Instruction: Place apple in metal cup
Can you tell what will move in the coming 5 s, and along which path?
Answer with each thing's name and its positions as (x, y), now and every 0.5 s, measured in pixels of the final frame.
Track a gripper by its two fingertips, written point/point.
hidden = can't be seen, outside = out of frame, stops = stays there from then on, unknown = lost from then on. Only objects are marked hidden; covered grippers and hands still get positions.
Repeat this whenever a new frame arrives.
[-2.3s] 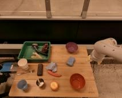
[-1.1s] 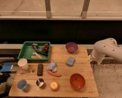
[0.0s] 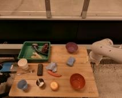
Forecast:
robot's right gripper: (85, 61)/(97, 62) (74, 69)/(85, 67) (64, 72)/(74, 68) (61, 76)/(71, 70) (61, 78)/(70, 72) (57, 81)/(66, 74) (55, 83)/(64, 74) (50, 89)/(59, 78) (49, 90)/(58, 79) (51, 88)/(59, 78) (51, 89)/(59, 80)

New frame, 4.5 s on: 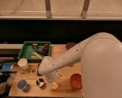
yellow-red apple: (55, 86) (55, 85) (56, 85) (56, 81) (53, 77) (47, 76) (43, 79) (39, 81) (40, 81) stops
robot's right gripper: (51, 88)/(59, 78) (51, 89)/(59, 80) (54, 86)/(56, 83) (56, 81)/(57, 80) (53, 75)/(53, 75) (47, 76)/(47, 75) (40, 79)/(40, 79) (37, 81)/(38, 79) (35, 85)/(42, 75) (35, 87)/(43, 74) (36, 85)/(44, 73)

